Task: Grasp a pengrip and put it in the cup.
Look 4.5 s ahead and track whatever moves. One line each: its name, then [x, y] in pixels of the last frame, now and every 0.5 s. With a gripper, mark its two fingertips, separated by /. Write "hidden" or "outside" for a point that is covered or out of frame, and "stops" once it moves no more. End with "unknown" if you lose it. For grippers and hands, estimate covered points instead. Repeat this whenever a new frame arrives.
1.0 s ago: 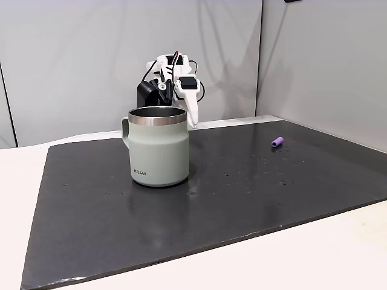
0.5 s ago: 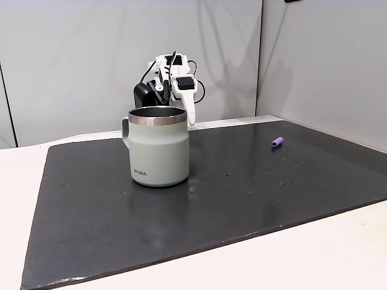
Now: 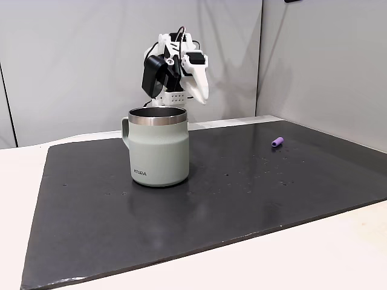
purple pen grip: [278, 142] [278, 142] [278, 142] [278, 142] [278, 142] [277, 142] [276, 141] [277, 111] [240, 69] [175, 61]
white robot gripper: [206, 100]/[204, 104] [242, 81]/[239, 85] [274, 105]/[269, 107] [283, 125]/[278, 125] [285, 137]/[276, 135] [286, 144]/[272, 140] [280, 145]/[272, 143] [282, 113]/[274, 112] [244, 70]/[237, 71] [176, 62]/[175, 62]

